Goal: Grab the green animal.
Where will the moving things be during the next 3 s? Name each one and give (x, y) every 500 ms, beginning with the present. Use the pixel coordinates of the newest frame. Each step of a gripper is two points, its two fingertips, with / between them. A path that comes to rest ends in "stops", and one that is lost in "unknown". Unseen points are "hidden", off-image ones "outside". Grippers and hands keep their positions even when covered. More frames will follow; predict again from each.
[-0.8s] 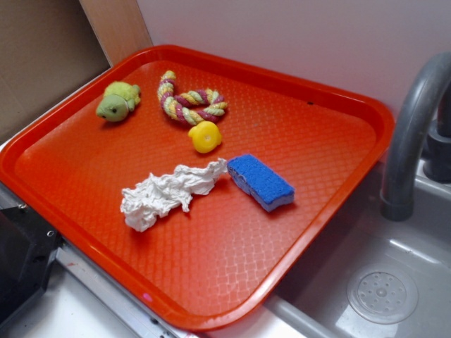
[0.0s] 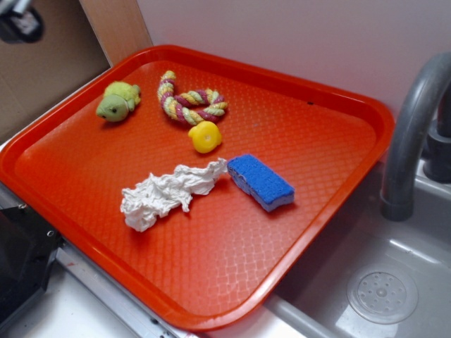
green plush turtle: (118, 101) (118, 101) (118, 101) (119, 100) (116, 100) (86, 59) (68, 34)
robot's right gripper: (1, 18)/(43, 14) (48, 37)/(94, 31) (84, 64)/(128, 60) (112, 94)/(152, 94) (118, 92)/(148, 93) (101, 58)/(127, 58) (68, 3)/(90, 0)

